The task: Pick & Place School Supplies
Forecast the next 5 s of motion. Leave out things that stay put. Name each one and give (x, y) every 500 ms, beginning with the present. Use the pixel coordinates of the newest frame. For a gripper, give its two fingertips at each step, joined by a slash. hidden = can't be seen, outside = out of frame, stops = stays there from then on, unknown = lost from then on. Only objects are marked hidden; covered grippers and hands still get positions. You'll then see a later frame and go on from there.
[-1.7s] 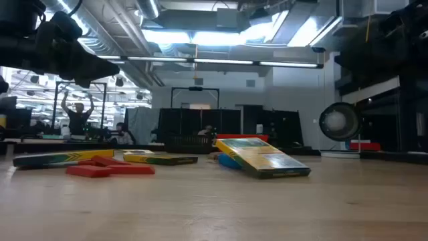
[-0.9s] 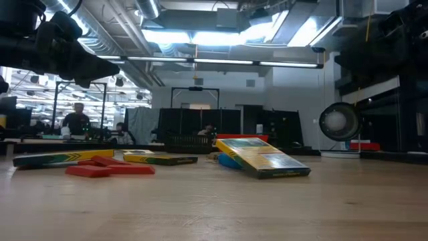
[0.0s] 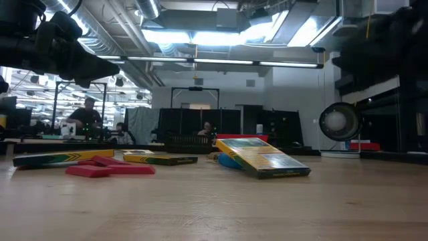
robot's left gripper: (120, 72)/(118, 70) (121, 72)/(120, 71) (121, 73)/(121, 75) (120, 74)/(120, 77) outside outside outside (146, 19)/(146, 3) (160, 75)/(166, 51) (209, 115)/(220, 92) (201, 141)/(214, 122)
robot's right gripper: (344, 42)/(334, 57) (342, 18)/(333, 40) (336, 23)/(331, 42) (333, 15)/(327, 35) outside outside outside/(276, 8) (294, 41)/(299, 66) (301, 39)/(306, 66) (312, 31)/(315, 60) (327, 15)/(329, 48)

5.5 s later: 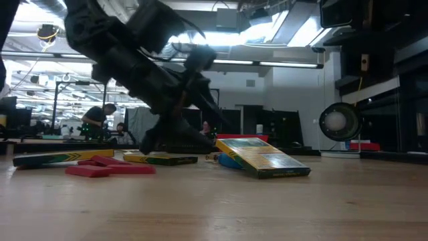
yellow and green crayon box: (262, 158) (269, 157) (267, 94) (249, 71) (224, 103) (226, 111) (229, 119) (231, 127) (231, 131) (231, 135) (231, 137)
robot's left gripper: (216, 147)/(230, 128) (235, 145)/(241, 136) (244, 75)/(245, 75) (206, 59)/(206, 59) (219, 92)/(219, 92) (233, 102)/(233, 102) (233, 105)/(233, 105) (226, 119)/(226, 119) (227, 119)/(227, 119) (227, 113)/(229, 115) (205, 83)/(206, 79)
robot's right gripper: (322, 7)/(324, 41) (321, 5)/(323, 39) outside/(303, 16) outside outside/(304, 14) outside/(311, 12) outside/(315, 4) outside outside outside outside

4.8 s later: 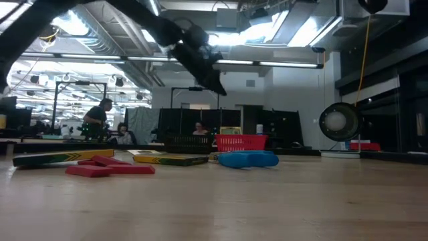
yellow and green crayon box: (169, 159) (169, 159) (169, 159) (169, 159) (168, 159) (180, 148) (201, 131) (221, 114) (230, 113) (230, 120) (229, 124)
robot's left gripper: (222, 92)/(225, 92) (138, 96)/(137, 84) (134, 139)/(144, 128) (134, 154)/(143, 144) (142, 159)/(147, 154) (172, 114)/(172, 114) (209, 70)/(209, 70) (223, 94)/(223, 94) (226, 103)/(226, 103) (225, 107)/(225, 107) (225, 115)/(225, 115)

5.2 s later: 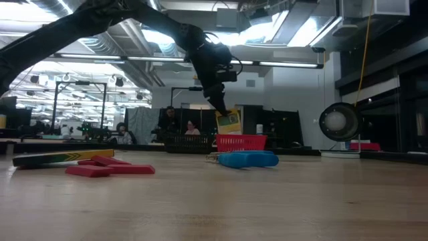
yellow and green crayon box: (229, 126) (230, 138) stops
yellow and green crayon box: (64, 158) (64, 158) (64, 158) (64, 158) (64, 158) (64, 158) (64, 158) (63, 158) (62, 158) (64, 149) (122, 121)
pink eraser: (111, 162) (111, 162) (111, 162) (111, 162) (111, 162) (111, 162) (111, 162) (111, 162) (111, 162) (113, 163) (122, 165)
robot's left gripper: (226, 115)/(226, 115) (223, 95)/(224, 97) (148, 73)/(149, 64) (107, 113)/(105, 102) (112, 130)/(108, 118) (121, 138)/(115, 128) (114, 149)/(108, 139) (113, 153)/(107, 144) (113, 154)/(106, 146) (94, 142)/(93, 141) (161, 79)/(161, 78)

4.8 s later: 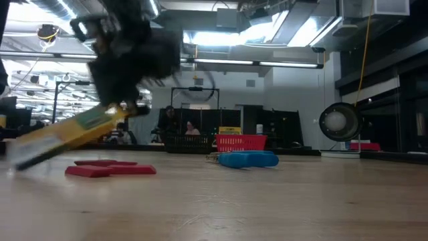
yellow and green crayon box: (68, 136) (203, 100) (230, 103) (231, 116) (230, 123) (229, 132) (229, 137) stops
pink eraser: (116, 165) (130, 165) stops
robot's left gripper: (107, 104)/(107, 104) (219, 67)/(219, 67) (230, 82)/(230, 82) (227, 102)/(227, 102) (223, 107)/(223, 107) (224, 110)/(225, 109) (218, 88)/(220, 86) (150, 79)/(146, 67) (115, 87)/(113, 78) (138, 53)/(139, 44) (138, 39)/(137, 31)
robot's right gripper: outside outside outside outside outside outside outside outside outside (257, 67)/(264, 81) (249, 137)/(255, 138)

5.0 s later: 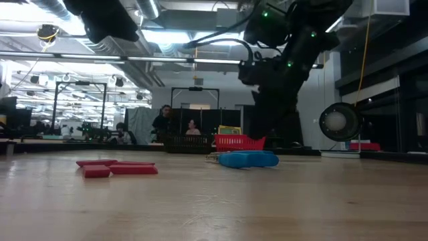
blue-handled scissors: (241, 157) (240, 153) (239, 149) (380, 13) hidden hidden hidden hidden hidden hidden hidden
robot's left gripper: (138, 39)/(137, 31) (136, 39)/(134, 31) (135, 39)/(133, 33) (124, 36)/(123, 32) (127, 32)/(126, 28) (126, 30)/(125, 26) (126, 31)/(126, 26) (126, 33)/(126, 28) (122, 34)/(121, 30) stops
robot's right gripper: (249, 137)/(255, 138) (244, 159)/(250, 158) (242, 146)/(243, 147) outside outside outside outside outside (270, 55)/(265, 73) (220, 104)/(222, 118) (224, 132)/(235, 141)

